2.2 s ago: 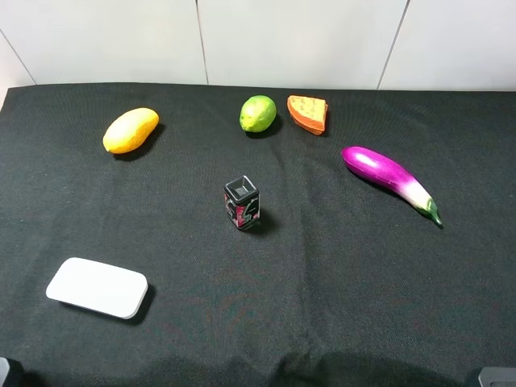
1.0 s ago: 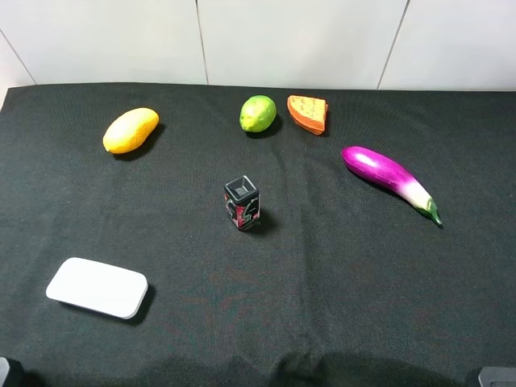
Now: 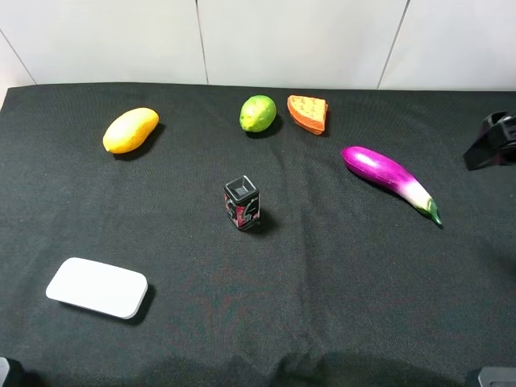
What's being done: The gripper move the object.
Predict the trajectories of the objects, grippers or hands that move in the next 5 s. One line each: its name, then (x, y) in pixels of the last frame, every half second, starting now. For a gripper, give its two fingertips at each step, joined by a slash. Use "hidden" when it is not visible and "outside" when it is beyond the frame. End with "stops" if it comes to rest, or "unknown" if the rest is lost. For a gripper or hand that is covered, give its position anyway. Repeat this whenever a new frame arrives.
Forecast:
purple eggplant with green stem: (390, 177) (390, 177) (390, 177) (390, 177) (390, 177) (390, 177) (390, 177) (392, 176) (395, 171) (405, 164) (410, 167)
black robot gripper: (468, 169)/(487, 143) (440, 176)/(458, 149) (418, 177)/(436, 149) (394, 179)/(413, 152) (366, 184)/(387, 156) (362, 186)/(383, 158) (368, 187)/(388, 160) (373, 181)/(390, 162) (375, 176)/(393, 156) (383, 167)/(402, 148) (385, 169)/(405, 148)

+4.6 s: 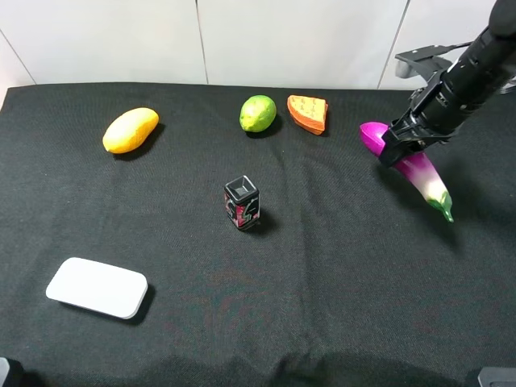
purple eggplant with green stem: (407, 164) (411, 167) (382, 150) (321, 140) (261, 156) (207, 179) (165, 197) (141, 207) (137, 217) (141, 229) (143, 238)
black robot gripper: (385, 166)/(404, 147) (385, 170)/(406, 149) (353, 153)/(377, 129) (290, 145)/(316, 118) (228, 164)/(255, 133) (171, 189)/(198, 156) (130, 209)/(155, 177) (114, 221)/(135, 190) (115, 230)/(134, 202) (120, 241)/(138, 214) (123, 249)/(140, 223)

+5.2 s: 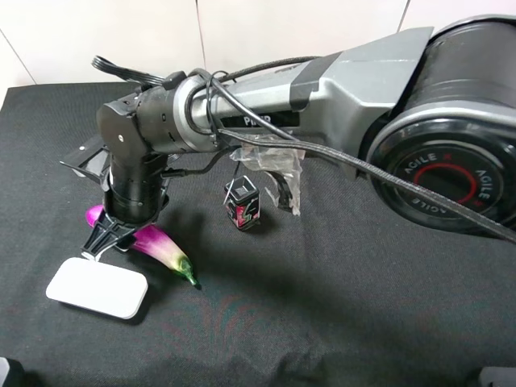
black robot gripper: (123, 251)/(140, 225) (117, 257)/(147, 216) (105, 251)/(142, 205) (94, 239)/(139, 189) (80, 214)/(135, 156) (84, 148)/(152, 84) (161, 132)/(226, 70) (278, 135)/(338, 78) (389, 162)/(439, 105) outside outside

